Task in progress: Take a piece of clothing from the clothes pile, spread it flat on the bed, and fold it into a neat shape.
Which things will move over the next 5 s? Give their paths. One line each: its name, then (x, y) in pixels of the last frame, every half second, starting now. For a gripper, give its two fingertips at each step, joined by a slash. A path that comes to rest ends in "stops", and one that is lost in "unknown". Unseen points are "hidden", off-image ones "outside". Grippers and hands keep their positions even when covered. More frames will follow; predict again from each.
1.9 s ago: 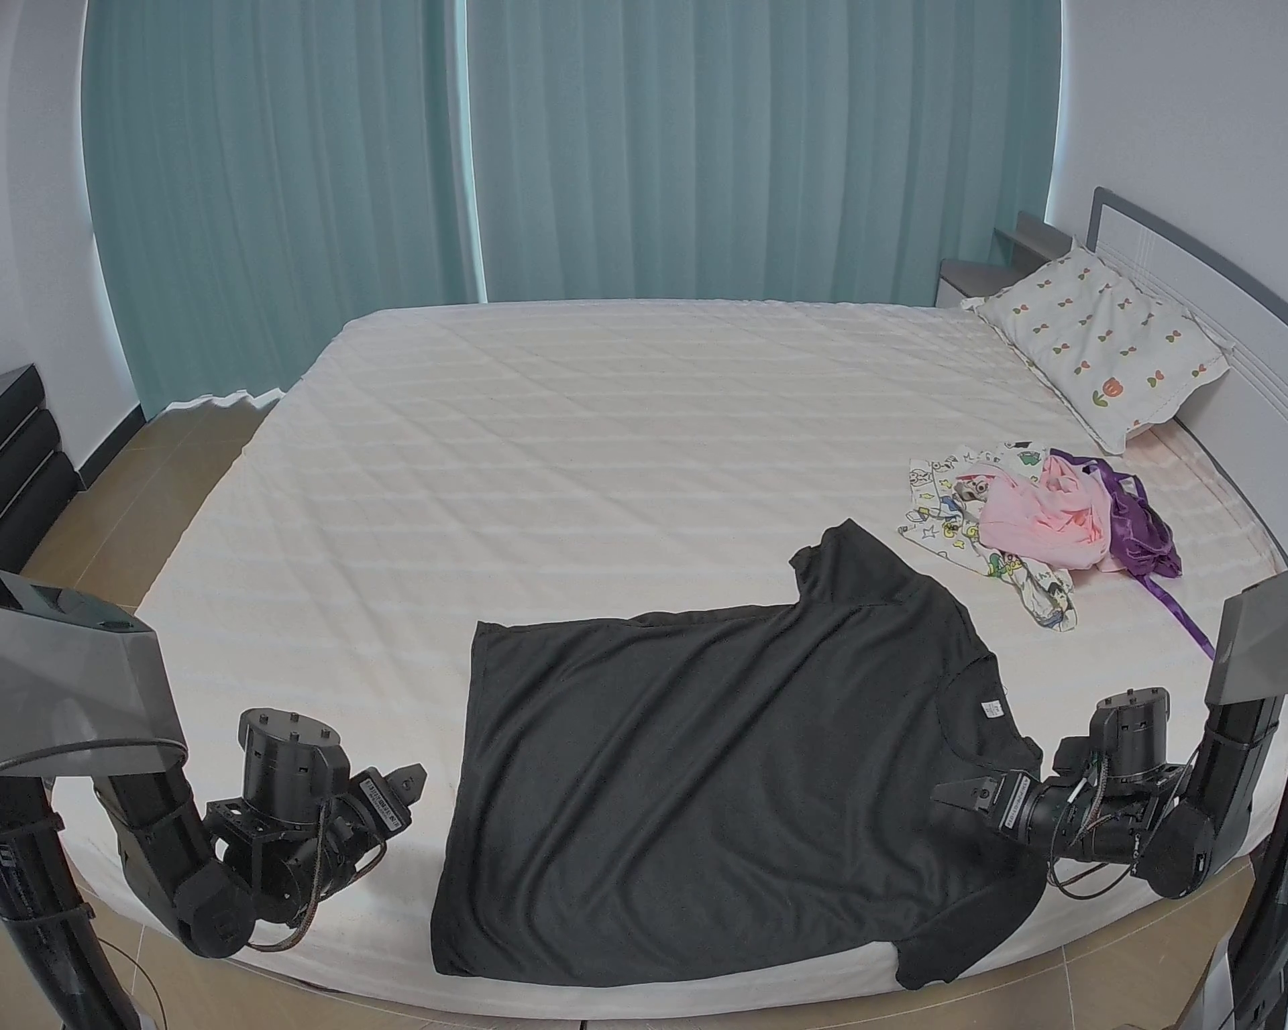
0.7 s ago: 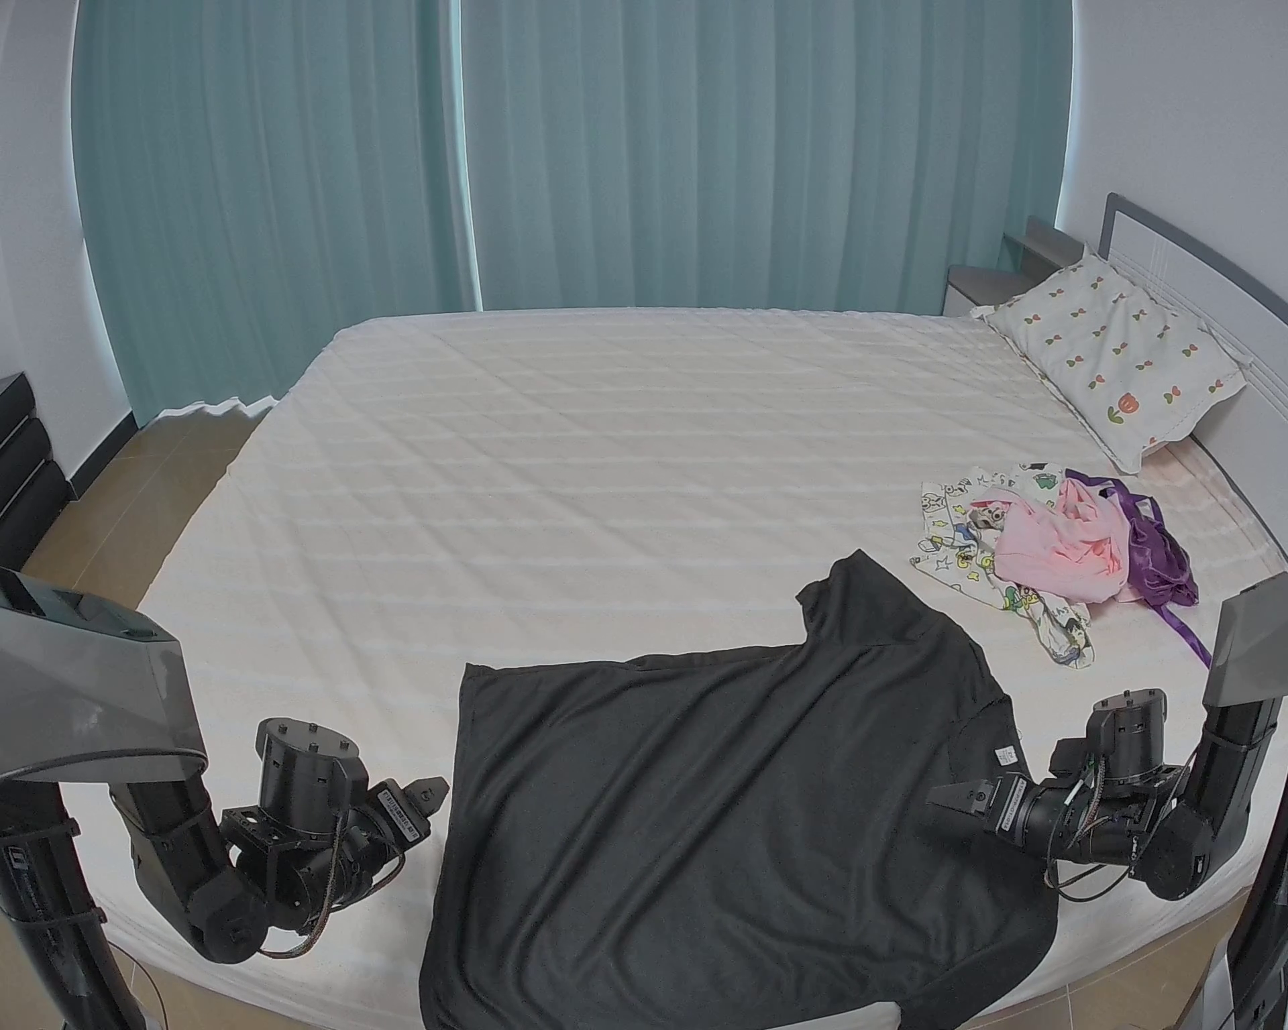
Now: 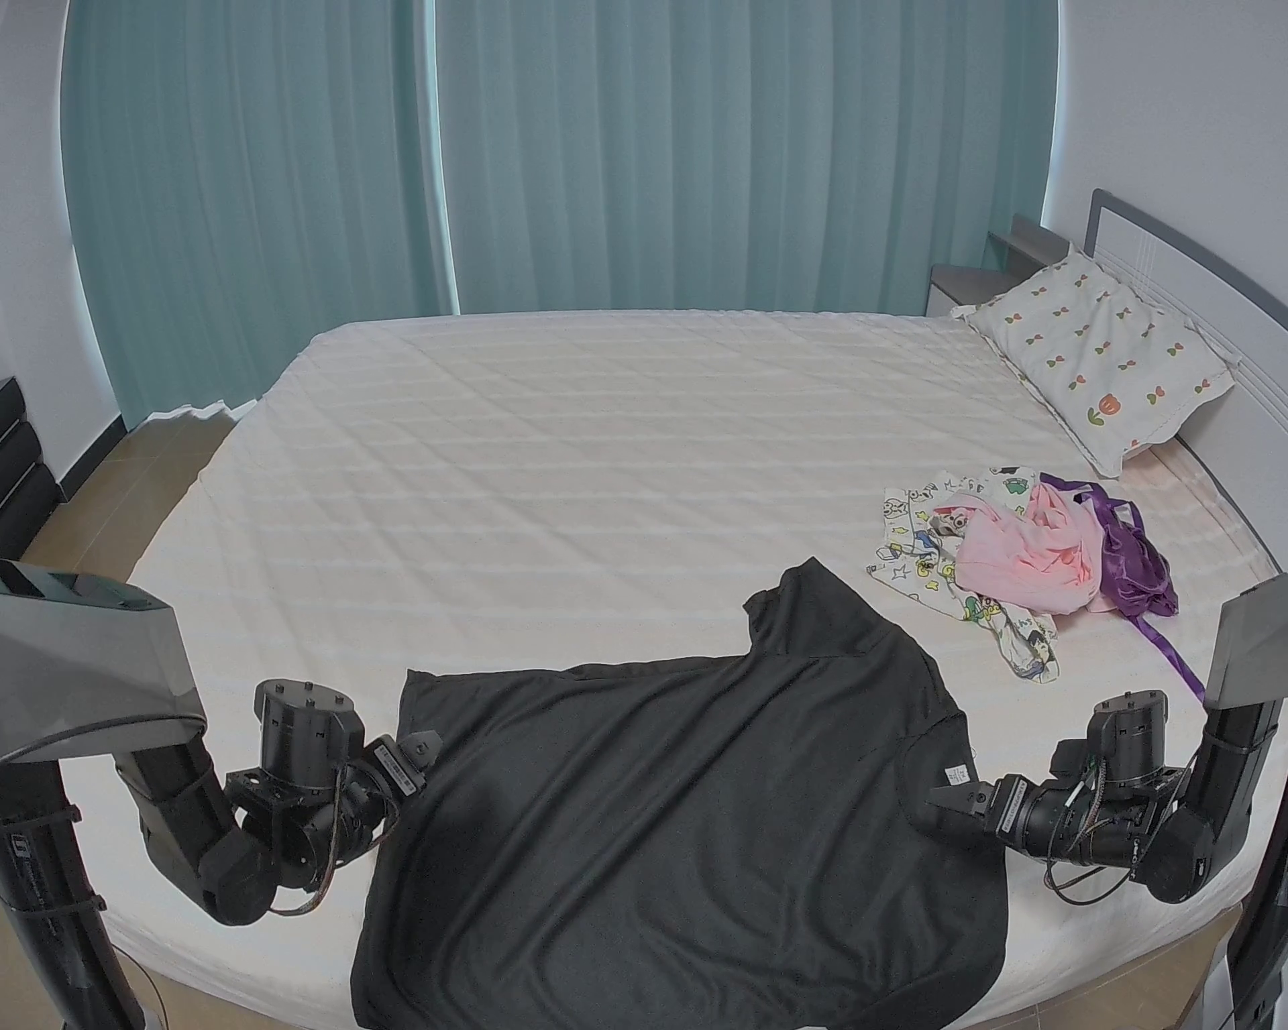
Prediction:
robot's left gripper: (361, 793)/(433, 741) (367, 689)/(435, 641) (381, 691)/(446, 651) (401, 671)/(405, 668) (378, 647)/(382, 644) (350, 667)/(407, 619) (324, 697)/(382, 638) (358, 749)/(411, 681) (386, 802)/(443, 740) (390, 811)/(448, 752) (391, 813)/(449, 753)
robot's right gripper: (933, 794)/(990, 825) (931, 799)/(988, 830) (928, 804)/(985, 833) (926, 806)/(983, 835) (924, 807)/(981, 835) (928, 781)/(983, 810) (912, 680)/(967, 712) (875, 615)/(939, 641) (843, 609)/(909, 631) (835, 614)/(901, 636) (868, 631)/(872, 632)

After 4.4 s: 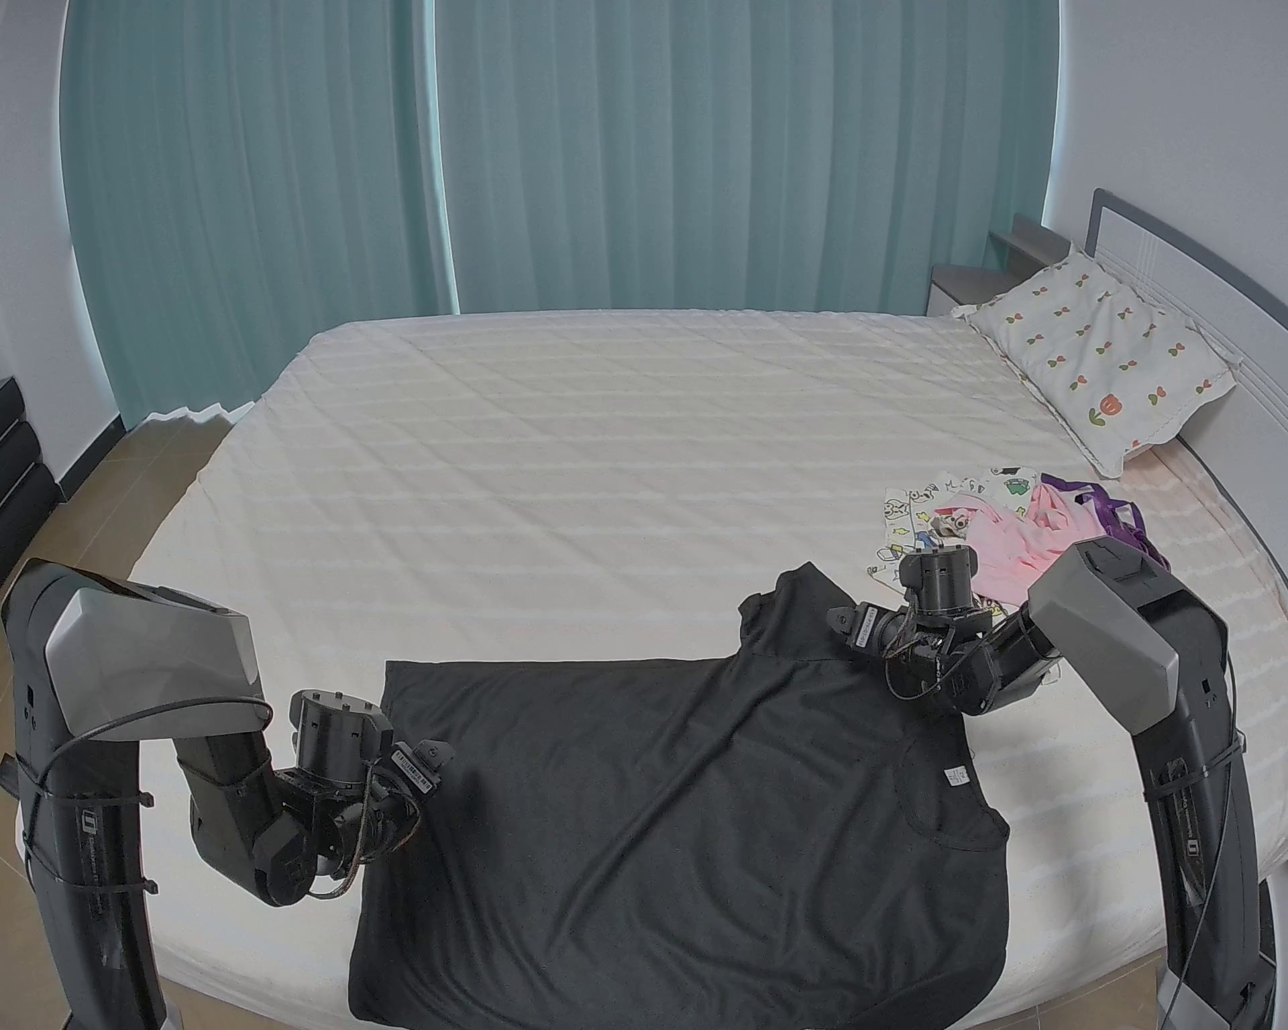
black T-shirt: (682, 835) (682, 834) (682, 834) (682, 833) (685, 790) (688, 746) (686, 736) stops
robot's left gripper: (390, 811)/(448, 752) (391, 812)/(448, 753) (390, 814)/(448, 754) (385, 801)/(442, 741) (379, 799)/(442, 742) (350, 881)/(424, 836) (355, 897)/(434, 866) (361, 909)/(442, 885) (372, 896)/(450, 870) (377, 881)/(439, 858) (377, 844)/(382, 842)
robot's right gripper: (837, 614)/(902, 636) (866, 633)/(870, 634) (884, 624)/(893, 628) (874, 603)/(935, 640) (911, 658)/(974, 701) (931, 696)/(985, 752) (927, 722)/(980, 775) (923, 733)/(976, 784) (921, 733)/(975, 784) (919, 734)/(973, 784) (910, 734)/(970, 774)

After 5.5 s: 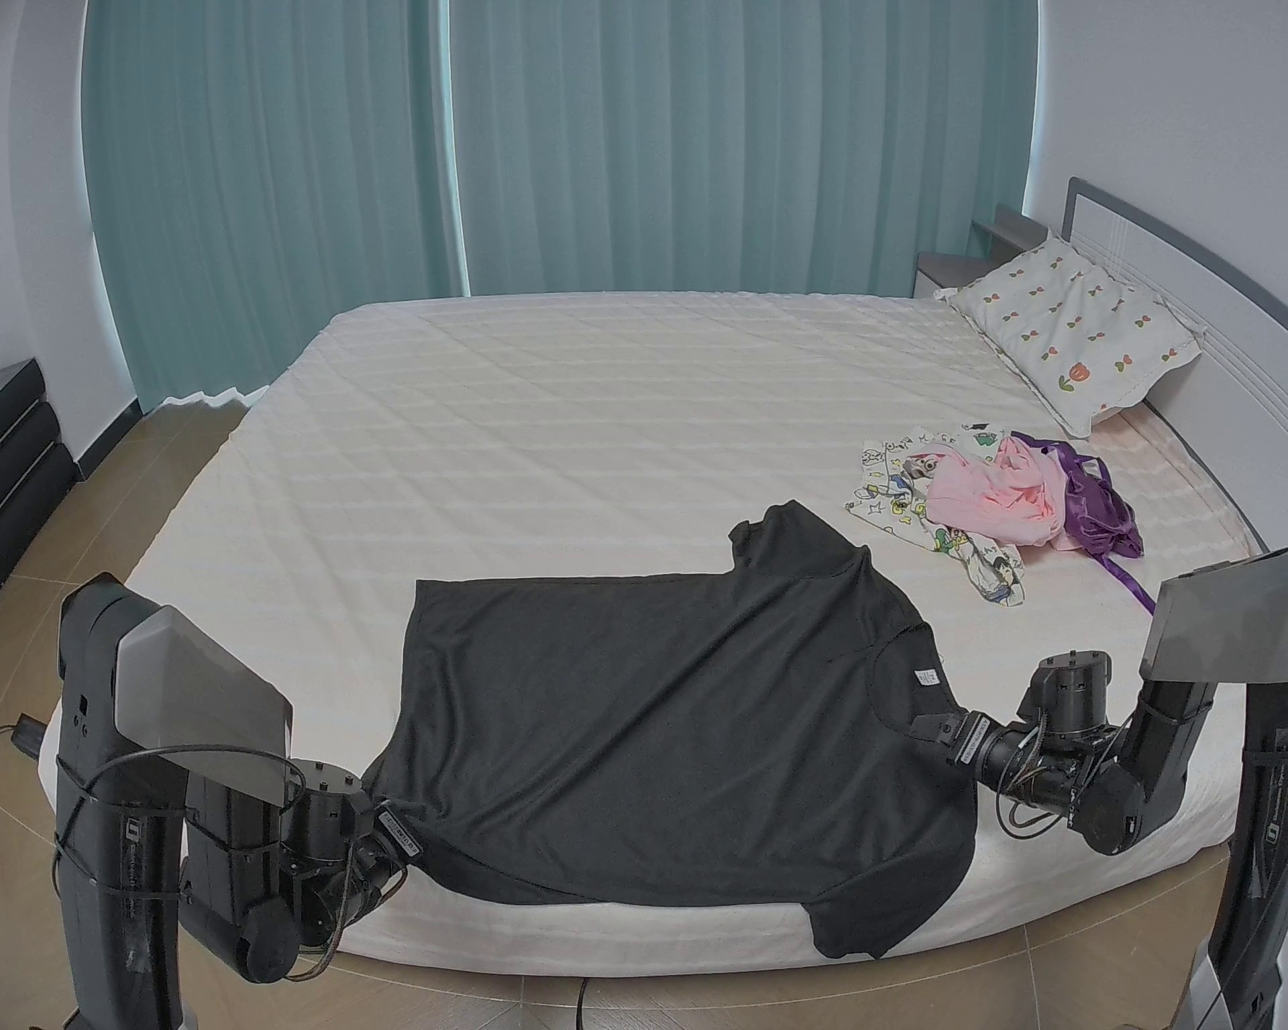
robot's left gripper: (395, 827)/(399, 824) (400, 846)/(404, 843) (401, 843)/(404, 840) (401, 830)/(405, 826) (403, 831)/(407, 828) (404, 834)/(408, 831) (407, 835)/(411, 831) (405, 832)/(410, 829) (405, 832)/(409, 828) (388, 827)/(392, 823) (367, 859)/(373, 857)
robot's right gripper: (918, 722)/(976, 759) (919, 750)/(976, 785) (943, 721)/(946, 723) (944, 657)/(955, 667) (940, 701)/(991, 745) (905, 840)/(972, 852) (883, 866)/(953, 873) (883, 852)/(950, 861) (930, 852)/(934, 852) (979, 863)/(983, 862) (1020, 861)/(1024, 860)

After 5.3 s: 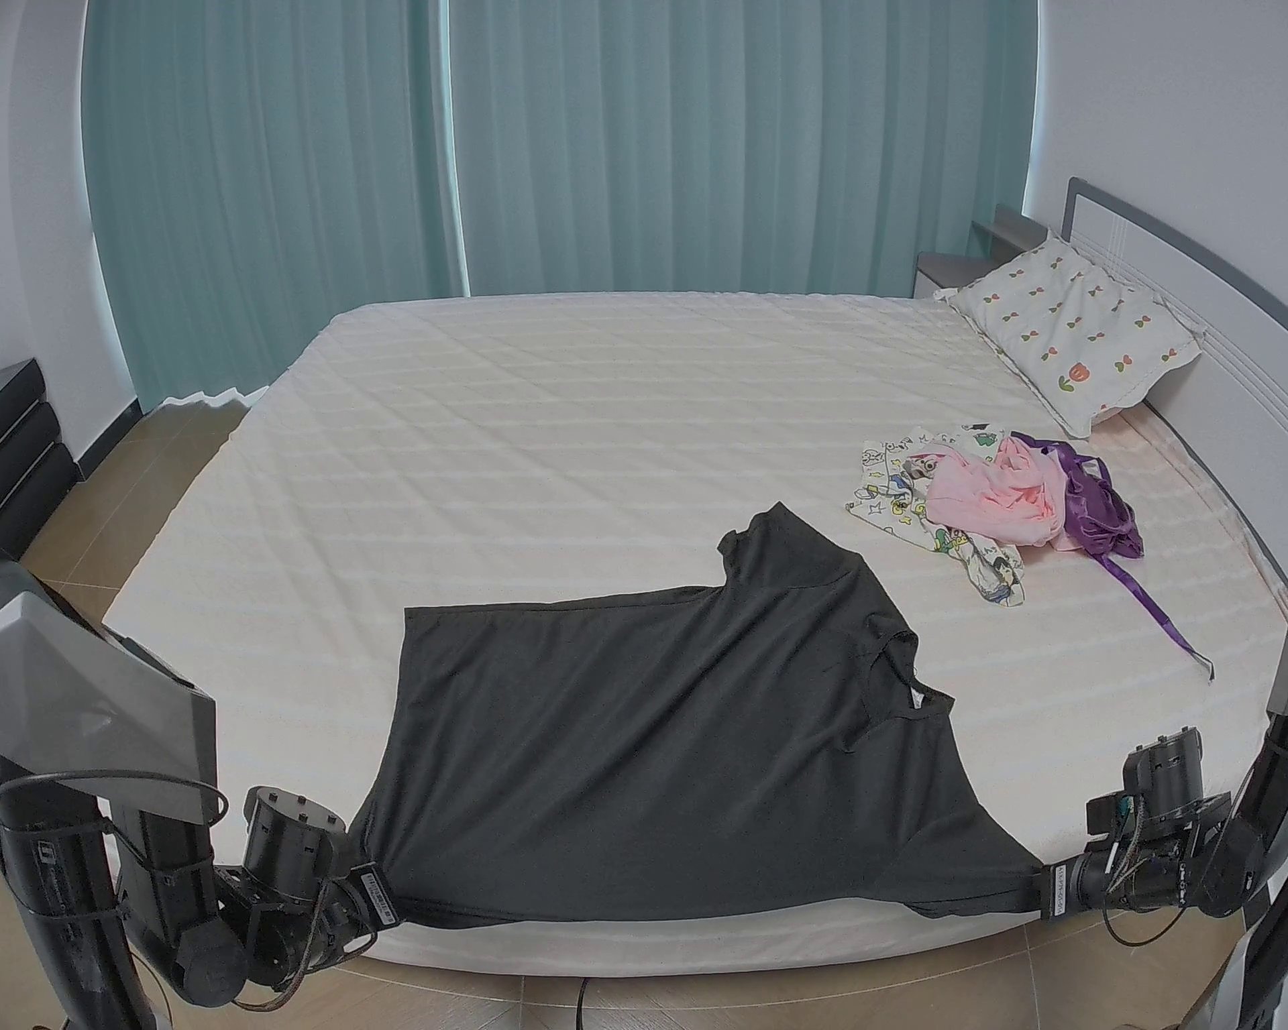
black T-shirt: (682, 748) (683, 757) (685, 760) (691, 736) (691, 719) stops
robot's left gripper: (365, 888)/(370, 886) (380, 947)/(386, 946) (377, 880)/(382, 878) (359, 821)/(364, 818) (374, 779)/(379, 776) (363, 785)/(367, 783) (384, 787)/(389, 784) (396, 776)/(409, 761) (373, 802)/(428, 738) (424, 805)/(497, 756) (443, 824)/(522, 787)
robot's right gripper: (1040, 875)/(1044, 874) (1069, 887)/(1074, 885) (1056, 833)/(1060, 832) (1024, 722)/(1028, 722) (991, 690)/(995, 690) (996, 697)/(1000, 698) (1025, 689)/(1028, 690) (1012, 688)/(1015, 690) (1003, 703)/(1007, 705) (995, 721)/(998, 723) (988, 732)/(991, 733)

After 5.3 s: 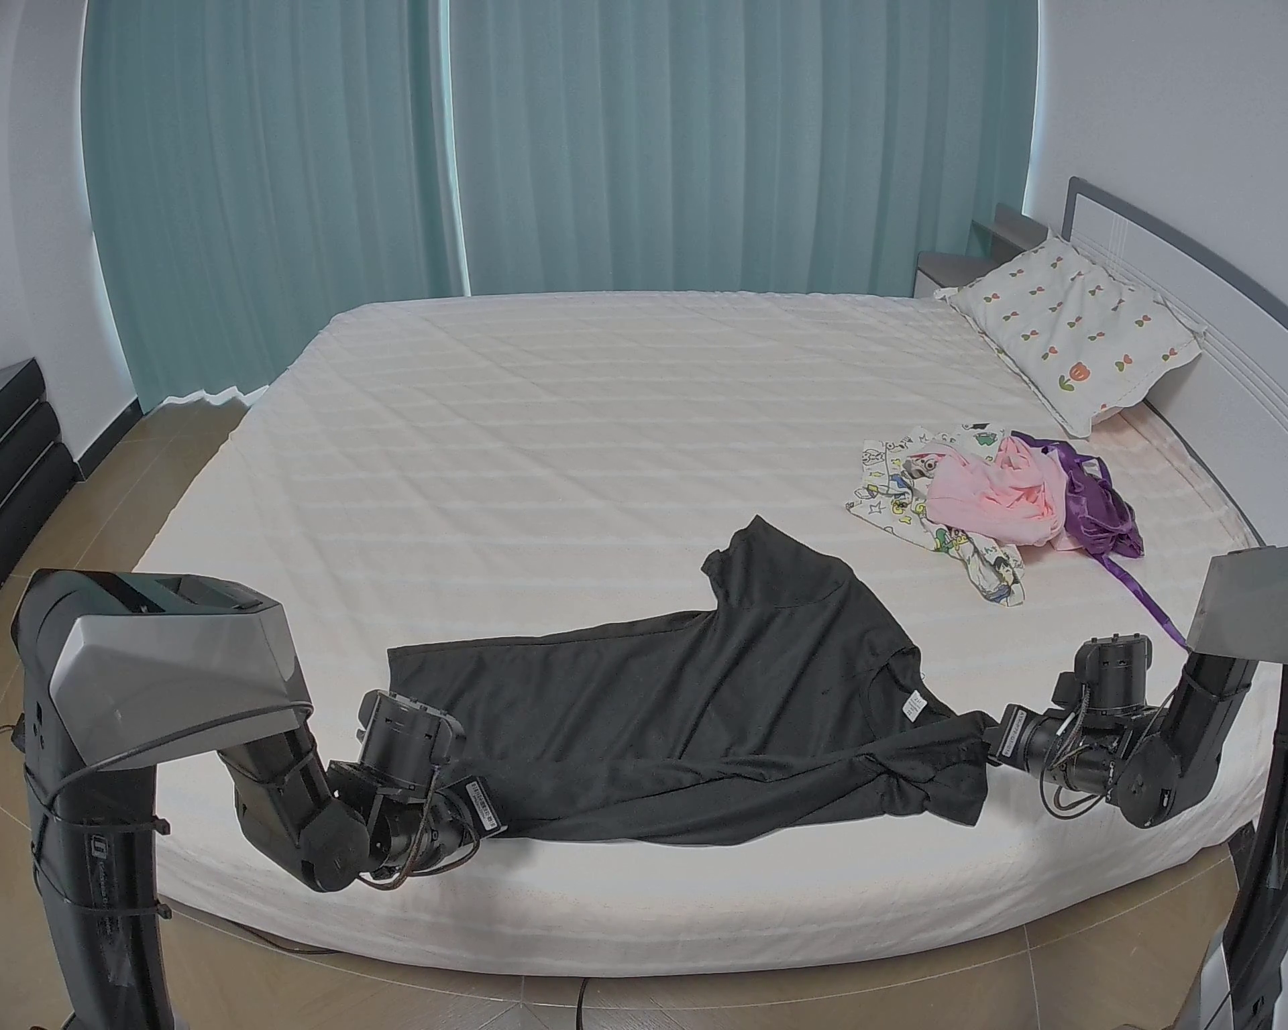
robot's left gripper: (463, 824)/(497, 809) (465, 822)/(469, 820) (424, 778)/(429, 775) (365, 812)/(369, 809) (358, 881)/(363, 879) (359, 919)/(364, 917) (358, 855)/(363, 853) (373, 806)/(377, 803) (385, 800)/(390, 797) (394, 805)/(398, 802) (380, 782)/(421, 752)
robot's right gripper: (988, 733)/(991, 734) (988, 733)/(991, 734) (997, 709)/(1000, 710) (1008, 695)/(1011, 696) (1023, 744)/(1027, 744) (1035, 717)/(1038, 717) (1046, 693)/(1050, 693) (1021, 686)/(1024, 686) (994, 685)/(998, 686) (964, 688)/(968, 688) (953, 699)/(960, 700)

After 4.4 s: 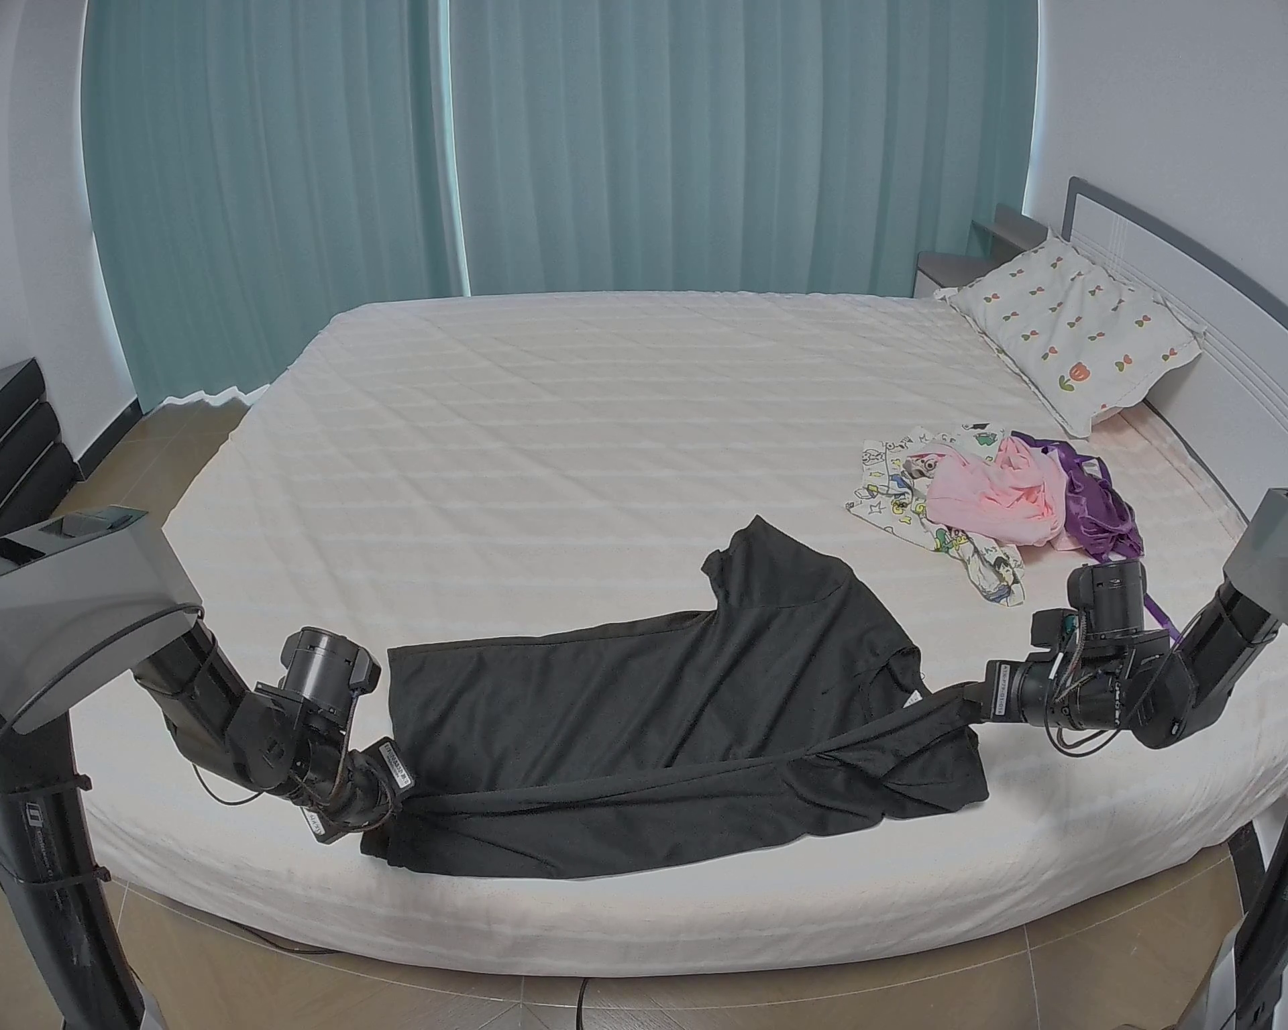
robot's left gripper: (392, 807)/(396, 804) (392, 781)/(407, 771) (358, 799)/(418, 738) (370, 806)/(419, 735) (373, 819)/(422, 749) stops
robot's right gripper: (968, 690)/(972, 690) (955, 697)/(959, 697) (921, 692)/(983, 728) (882, 719)/(940, 773) (865, 716)/(917, 765) (898, 743)/(901, 746) (911, 751)/(915, 754) (910, 783)/(935, 795) (900, 744)/(968, 780) (890, 719)/(953, 752) (930, 733)/(933, 735)

